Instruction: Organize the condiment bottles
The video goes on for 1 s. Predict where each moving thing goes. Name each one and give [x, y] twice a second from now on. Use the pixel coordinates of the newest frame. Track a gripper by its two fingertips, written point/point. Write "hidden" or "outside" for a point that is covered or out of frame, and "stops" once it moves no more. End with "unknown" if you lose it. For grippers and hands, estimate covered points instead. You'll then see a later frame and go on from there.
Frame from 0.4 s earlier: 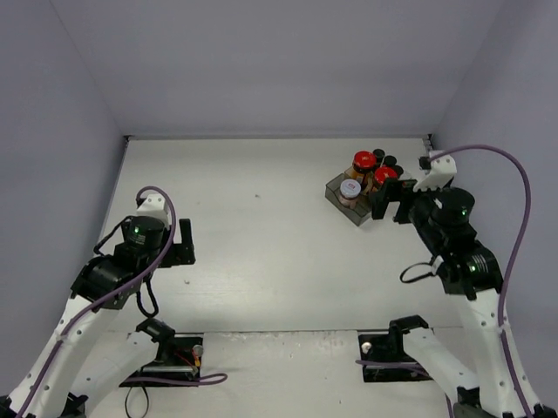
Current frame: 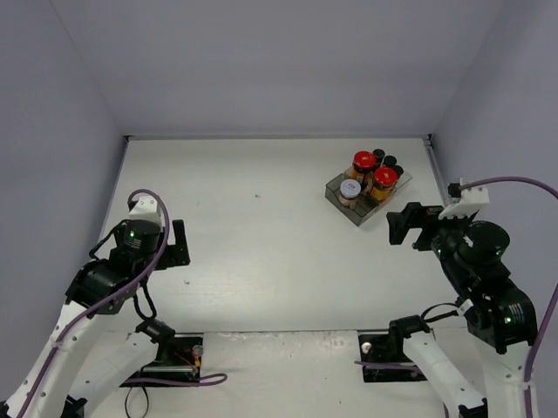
robot's right gripper: [387, 215]/[424, 213] [394, 233]/[431, 231] [396, 237]/[433, 237]

